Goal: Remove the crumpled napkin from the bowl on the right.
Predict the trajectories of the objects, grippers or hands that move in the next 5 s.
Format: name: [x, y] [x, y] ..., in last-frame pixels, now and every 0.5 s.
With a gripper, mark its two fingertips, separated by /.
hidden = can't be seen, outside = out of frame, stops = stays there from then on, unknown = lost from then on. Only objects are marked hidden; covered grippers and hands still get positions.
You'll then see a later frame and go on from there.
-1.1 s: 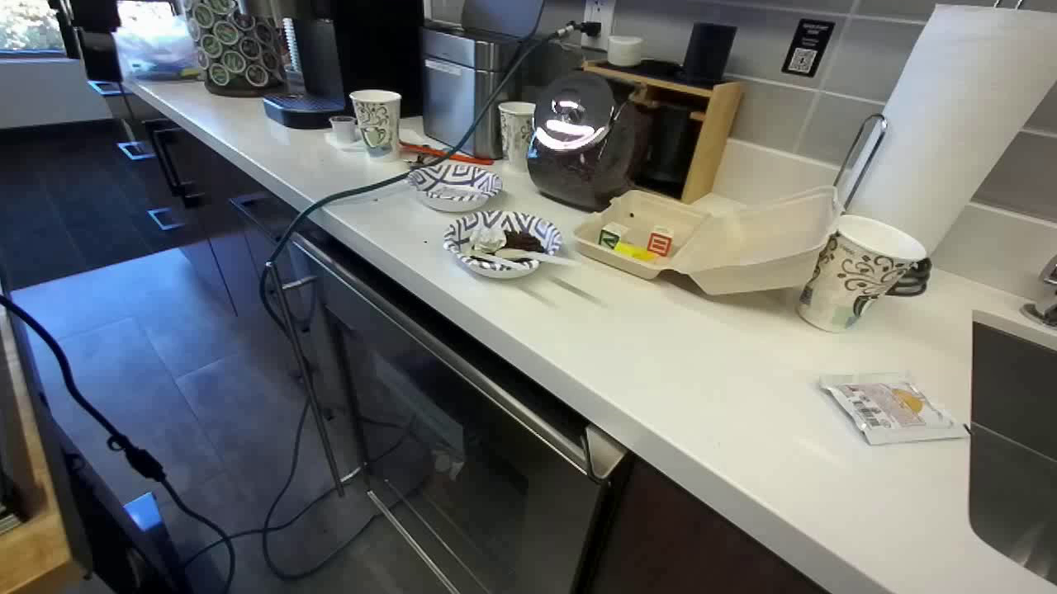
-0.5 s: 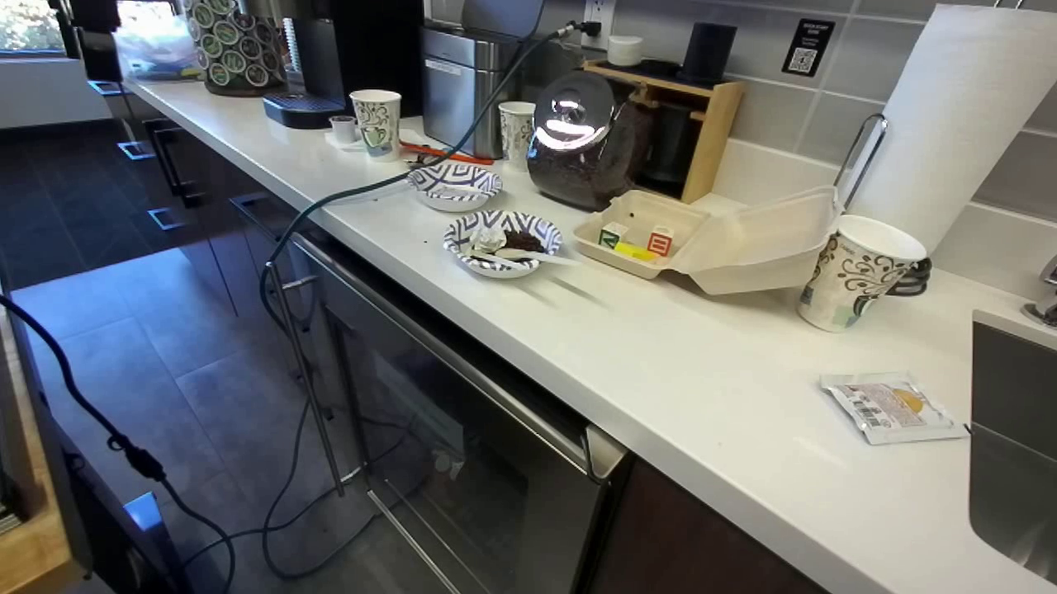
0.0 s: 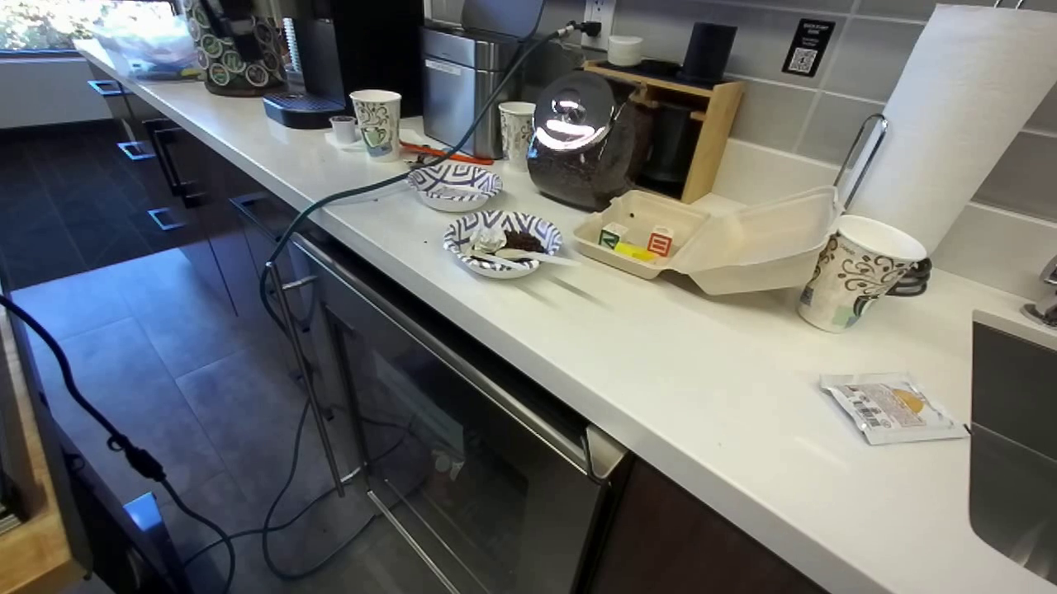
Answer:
crumpled white napkin: [486, 241] [486, 241] [486, 241] [486, 241] [486, 241] [486, 241] [480, 245] [475, 228] [465, 156] [415, 125] [379, 125]
gripper: [262, 60]/[235, 40] [427, 89]/[386, 75] [445, 101]/[403, 86] [497, 180]/[463, 152] [517, 236]/[491, 202] [515, 247]/[502, 226] [504, 256]/[496, 243] [496, 234]/[496, 233] [483, 142]/[482, 142] [445, 121]/[445, 121] [410, 132]/[410, 131]

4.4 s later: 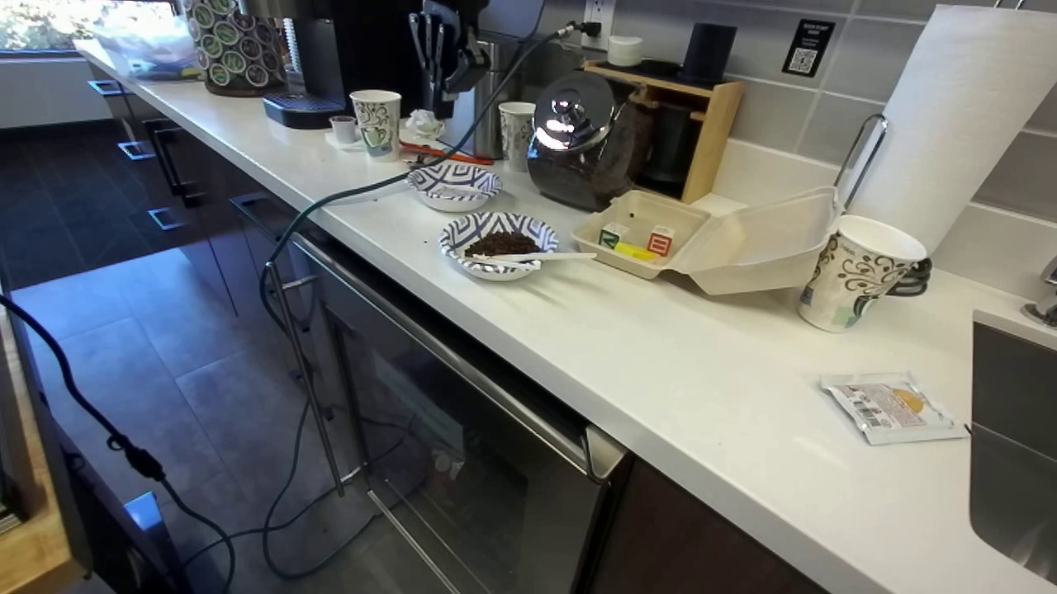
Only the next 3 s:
crumpled white napkin: [423, 125] [386, 125] [350, 125] [316, 125] [331, 132] [359, 154] [362, 155]
gripper: [443, 119]/[443, 119] [428, 127]/[428, 126] [348, 139]/[347, 139] [326, 117]/[325, 117] [333, 114]/[333, 114] [354, 119]/[326, 115] [418, 109]/[359, 98]

